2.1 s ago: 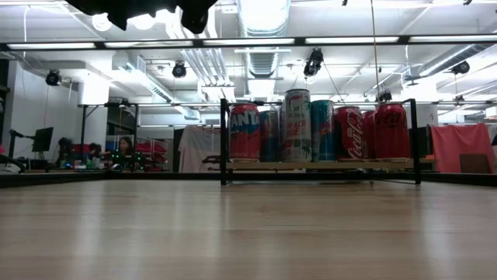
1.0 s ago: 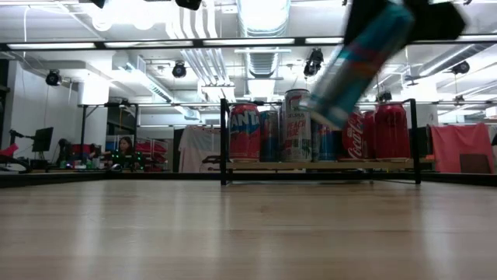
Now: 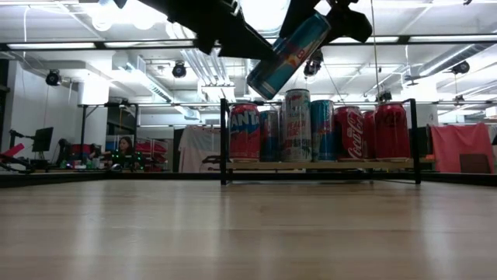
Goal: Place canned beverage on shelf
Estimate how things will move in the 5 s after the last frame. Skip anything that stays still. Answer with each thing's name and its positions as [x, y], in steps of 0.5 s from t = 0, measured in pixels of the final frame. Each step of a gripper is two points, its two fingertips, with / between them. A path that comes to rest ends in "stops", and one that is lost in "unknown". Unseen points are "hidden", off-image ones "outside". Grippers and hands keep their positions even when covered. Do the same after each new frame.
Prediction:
blue Red Bull can: [289, 55] [273, 44] [247, 29] [221, 15] [203, 7] [194, 3] [210, 8] [214, 8] [236, 8] [268, 37] [267, 59]
robot's left gripper: [270, 47]/[273, 56] [269, 52]/[277, 63] [270, 53]/[275, 62] [242, 29]/[245, 32] outside outside outside [222, 1]/outside [213, 8]/[230, 10] [204, 12]/[220, 16] [205, 20]/[215, 19]
robot's right gripper: [284, 37]/[301, 53] [270, 26]/[287, 44] [262, 18]/[284, 44] outside outside outside outside outside outside [251, 16]/[262, 22] [253, 43]/[265, 50]

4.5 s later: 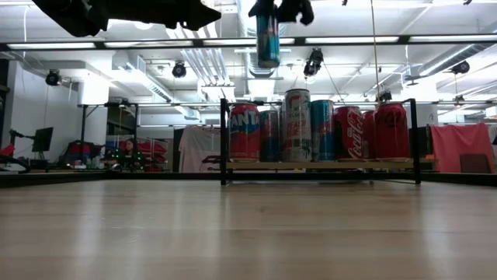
blue Red Bull can: [268, 37] [267, 59] [266, 81] [265, 92] [265, 102] [265, 110] [267, 112] [269, 115] stops
robot's left gripper: [204, 12]/[220, 16] [205, 20]/[215, 19] [202, 18]/[210, 15] [200, 24]/[208, 22] [200, 24]/[208, 23] stops
robot's right gripper: [251, 16]/[262, 22] [253, 43]/[265, 50] [251, 61]/[264, 66] [250, 70]/[262, 75] [248, 83]/[261, 86] [249, 92]/[262, 94] [251, 95]/[264, 98] [255, 98]/[269, 101] stops

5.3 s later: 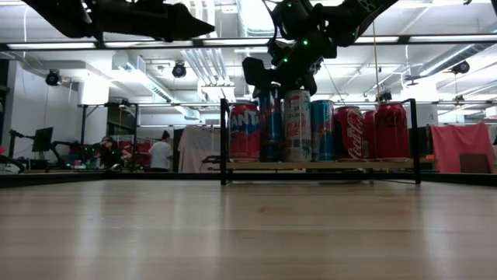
blue Red Bull can: [270, 115] [271, 121] [272, 128] [273, 133] stops
robot's left gripper: [206, 30]/[214, 30] [215, 36]/[222, 38] [207, 39]/[217, 41] [207, 39]/[217, 42] [207, 39]/[217, 42] [207, 38]/[217, 42] [207, 39]/[217, 42] [207, 39]/[217, 42] [208, 37]/[217, 40] [215, 19]/[222, 19] outside
robot's right gripper: [255, 100]/[270, 102] [256, 101]/[271, 103] [256, 101]/[271, 103] [256, 102]/[271, 103] [254, 72]/[267, 77] [278, 94]/[278, 94] [271, 107]/[271, 107] [271, 108]/[271, 108] [274, 73]/[274, 73] [301, 13]/[301, 13] outside

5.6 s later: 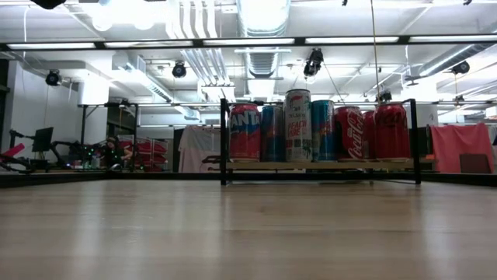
blue Red Bull can: hidden hidden hidden hidden hidden hidden hidden hidden [409, 77] [321, 64] [287, 58]
robot's left gripper: outside outside outside outside outside outside outside outside outside outside [237, 32]/[237, 18]
robot's right gripper: outside outside outside outside outside outside outside outside [467, 32]/[485, 59] [322, 29]/[331, 60] [291, 15]/[296, 40]

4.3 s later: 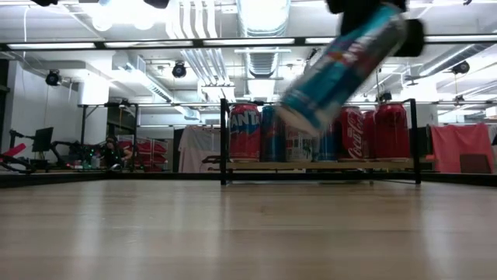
blue Red Bull can: [343, 69] [287, 55] [287, 62] [271, 63] [256, 64] [238, 58] [209, 25] [191, 7] [195, 10] [204, 11] [223, 14]
robot's left gripper: outside [225, 5]/outside [247, 48]/[253, 41] [256, 76]/[265, 82] [256, 80]/[262, 86] [252, 69]/[258, 74] [222, 2]/outside outside [207, 2]/outside [212, 3]/outside [210, 4]/outside
robot's right gripper: [352, 29]/[365, 61] [298, 24]/[304, 51] [296, 36]/[299, 53] [268, 64]/[271, 72] [252, 48]/[257, 57] [244, 0]/[253, 22] outside outside outside outside outside

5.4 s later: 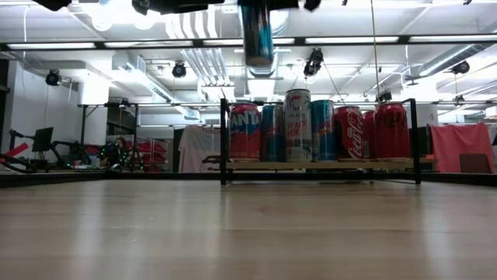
blue Red Bull can: [256, 28] [269, 68] [283, 109] [275, 120] [274, 126] [274, 130] stops
robot's left gripper: [208, 3]/outside [184, 0]/outside [174, 0]/outside stops
robot's right gripper: [241, 3]/[256, 10] [258, 63]/[273, 66] [271, 87]/[285, 91] [263, 102]/[278, 105] [263, 106]/[279, 107] [261, 110]/[283, 112] [259, 107]/[282, 108] [253, 82]/[276, 79] [257, 76]/[260, 78] [280, 102]/[280, 102] [278, 101]/[278, 101]

